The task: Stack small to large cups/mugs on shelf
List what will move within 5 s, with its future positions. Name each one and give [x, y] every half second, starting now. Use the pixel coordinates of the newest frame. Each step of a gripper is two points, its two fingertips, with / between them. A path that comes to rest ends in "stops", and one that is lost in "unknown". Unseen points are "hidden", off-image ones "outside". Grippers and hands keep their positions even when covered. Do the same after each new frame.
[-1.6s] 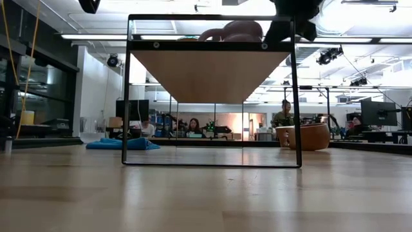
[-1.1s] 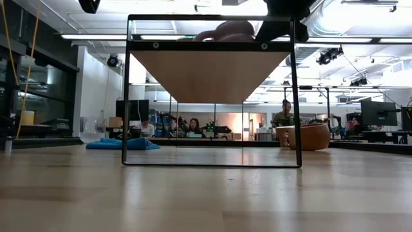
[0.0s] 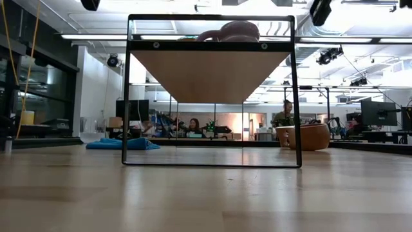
clear glass mug: [92, 129] [92, 129] [92, 129] [92, 129] [92, 129] [92, 129] [92, 129] [90, 126] [94, 105] [105, 70] [113, 38]
robot's left gripper: outside outside outside [97, 65]/[109, 63] [97, 100]/[110, 102] [96, 110]/[107, 114] [96, 115]/[103, 118] [99, 116]/[99, 116] [105, 96]/[105, 96] [116, 51]/[116, 51] [125, 18]/[125, 18]

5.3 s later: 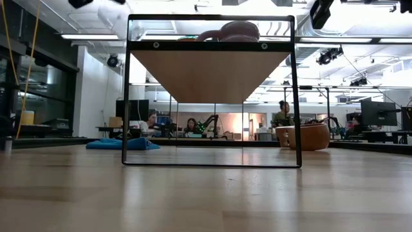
clear glass mug: [115, 17] hidden hidden hidden hidden hidden [150, 9] [158, 18] [167, 27] [172, 33] [172, 34]
robot's left gripper: outside outside outside outside outside outside outside outside [180, 10]/[180, 10] [180, 10]/[180, 9] [180, 15]/[184, 6]

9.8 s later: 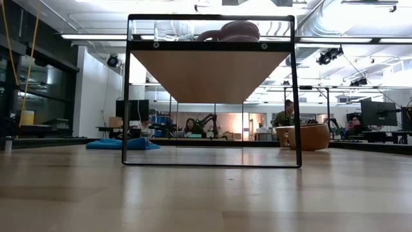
footed glass cup with frosted band: hidden hidden hidden hidden hidden hidden hidden [393, 16] [372, 59] [376, 39] hidden
robot's left gripper: outside outside outside outside outside outside outside outside [339, 34]/[339, 34] [343, 3]/[343, 3] outside

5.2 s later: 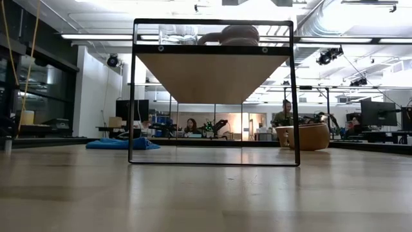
footed glass cup with frosted band: hidden [383, 31] [351, 87] [345, 104] [340, 118] stops
robot's left gripper: outside outside [308, 51]/[308, 51] [305, 61]/[312, 56] [292, 69]/[327, 47] outside outside outside outside outside outside
robot's right gripper: outside outside outside outside outside outside outside outside outside outside [380, 2]/outside

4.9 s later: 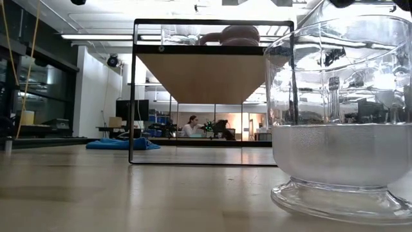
footed glass cup with frosted band: [340, 118] [340, 118] [340, 118] [340, 119] [335, 97] hidden [383, 19] hidden hidden hidden hidden
robot's right gripper: outside [352, 40]/outside [352, 59]/[406, 78] [340, 85]/[377, 100] [382, 89]/[384, 90] outside [372, 8]/[372, 8] outside outside outside outside

